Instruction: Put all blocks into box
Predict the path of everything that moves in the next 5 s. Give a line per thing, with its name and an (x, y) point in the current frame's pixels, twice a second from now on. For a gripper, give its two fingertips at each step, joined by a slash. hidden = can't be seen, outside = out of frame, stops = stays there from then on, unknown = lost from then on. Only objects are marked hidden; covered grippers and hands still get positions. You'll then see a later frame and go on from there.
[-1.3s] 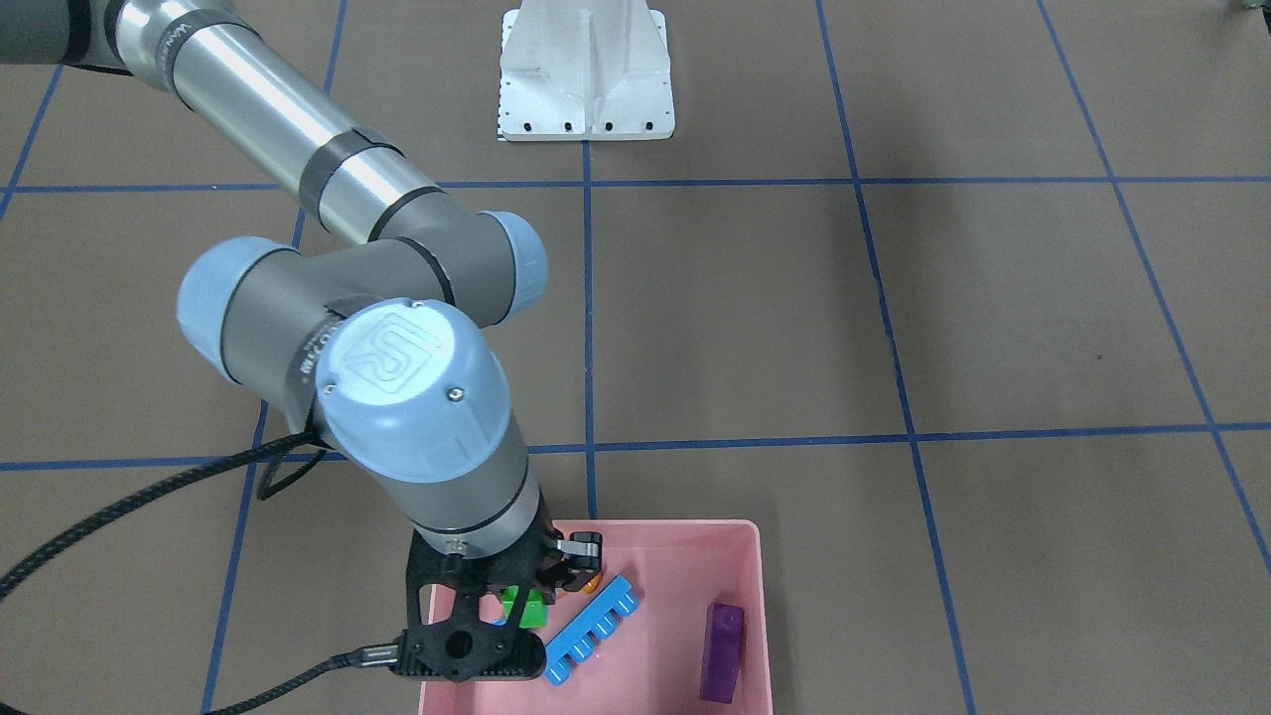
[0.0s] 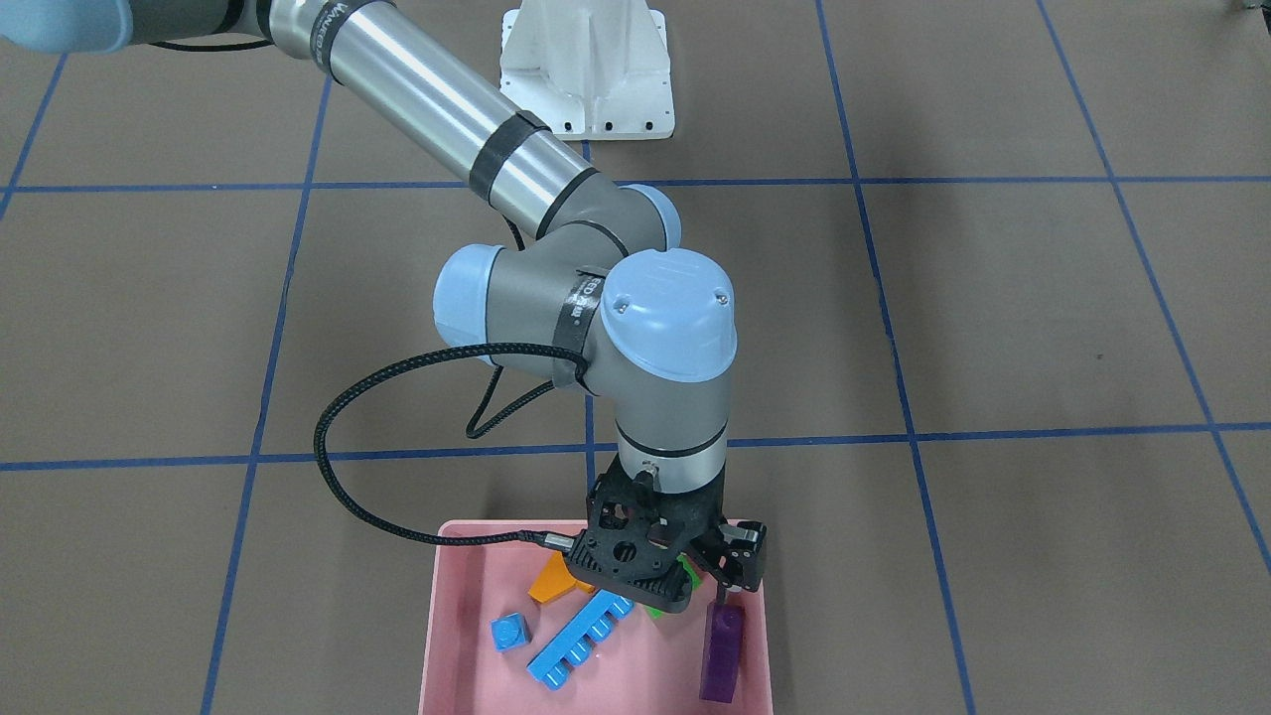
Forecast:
robot's right gripper: (718, 606)/(633, 574) (700, 590)/(602, 565) (533, 538)/(428, 527) (228, 487)/(121, 494) outside outside outside outside stops

